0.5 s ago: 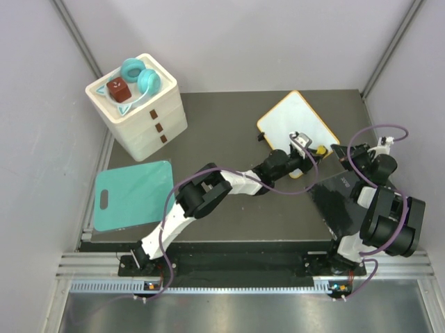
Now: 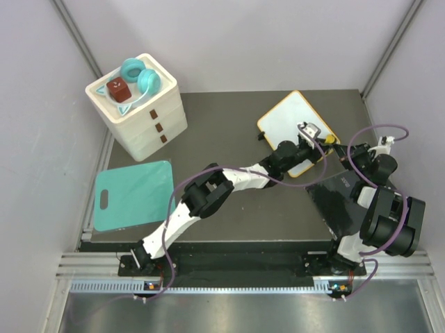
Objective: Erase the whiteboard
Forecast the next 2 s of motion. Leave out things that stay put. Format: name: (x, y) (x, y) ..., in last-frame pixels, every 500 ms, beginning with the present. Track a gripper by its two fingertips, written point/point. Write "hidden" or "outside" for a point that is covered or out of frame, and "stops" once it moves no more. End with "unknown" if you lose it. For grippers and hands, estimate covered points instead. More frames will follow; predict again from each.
yellow eraser: (329, 140) (307, 159) (300, 165) (282, 149) (245, 148)
robot's left gripper: (327, 141)/(330, 144) (306, 161)/(309, 163) (296, 167)/(299, 170) (285, 162)/(288, 164) (237, 145)/(241, 145)
robot's right gripper: (334, 144)/(334, 144) (334, 145)/(334, 145) (332, 141)/(336, 147) (341, 139)/(351, 149) (331, 145)/(344, 154)

